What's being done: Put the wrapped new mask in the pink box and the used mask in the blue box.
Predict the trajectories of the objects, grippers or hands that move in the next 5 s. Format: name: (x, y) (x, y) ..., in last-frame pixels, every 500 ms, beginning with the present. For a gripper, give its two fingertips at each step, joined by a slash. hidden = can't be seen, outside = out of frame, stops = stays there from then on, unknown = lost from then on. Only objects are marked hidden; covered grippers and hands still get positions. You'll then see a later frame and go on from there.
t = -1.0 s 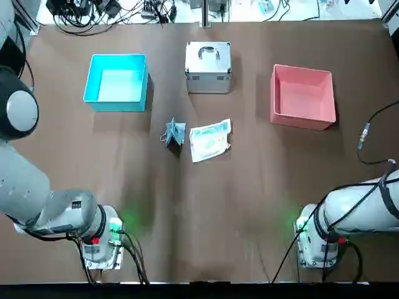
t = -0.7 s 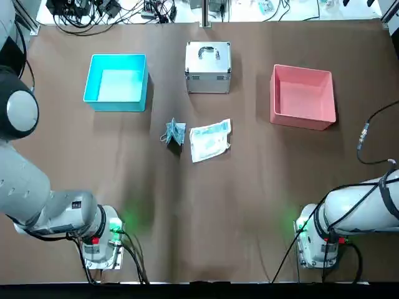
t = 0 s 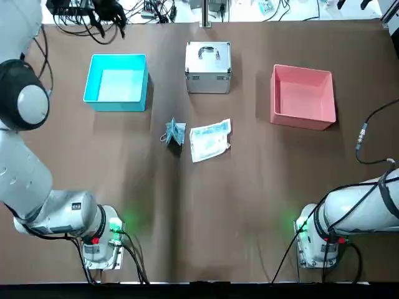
crumpled blue face mask: (175, 133) (175, 133) (175, 133) (175, 133) (174, 132) (164, 116) (150, 103) (135, 90) (124, 83) (123, 88) (123, 89)
mask in plastic wrapper: (210, 141) (210, 141) (210, 141) (210, 141) (210, 141) (210, 141) (211, 138) (211, 135) (220, 127) (252, 100) (284, 92)
left gripper: (104, 36)/(123, 37) (140, 81)/(158, 83) (160, 110)/(178, 110) (164, 135)/(180, 135) (169, 136)/(174, 136) (161, 118)/(165, 117) (145, 104)/(149, 103) (128, 90)/(132, 89) (116, 82)/(119, 81) (113, 85)/(121, 85) (102, 64)/(118, 65)
right gripper: (339, 8)/(363, 9) (313, 29)/(333, 32) (277, 57)/(294, 65) (246, 90)/(261, 98) (229, 117)/(244, 124) (224, 125)/(238, 131) (224, 127)/(234, 131) (224, 129)/(230, 131) (233, 122)/(236, 123) (266, 92)/(269, 93) (299, 83)/(302, 85)

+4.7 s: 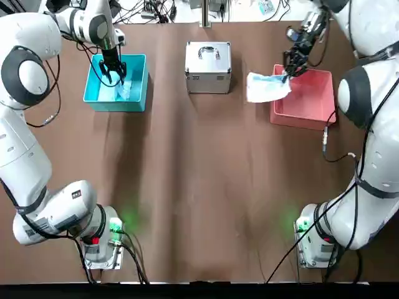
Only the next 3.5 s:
mask in plastic wrapper: (268, 87) (298, 95) (299, 91) (299, 90) (298, 94) stops
left gripper: (110, 83)/(123, 83) (94, 47)/(113, 50) (87, 30)/(110, 31) (81, 20)/(106, 21) (78, 20)/(103, 21) (79, 24)/(104, 25) stops
right gripper: (283, 79)/(286, 80) (313, 87)/(316, 89) (312, 83)/(316, 84) (311, 81)/(315, 82) (310, 87)/(315, 89) (311, 72)/(322, 77) (327, 32)/(343, 37) (342, 10)/(361, 14)

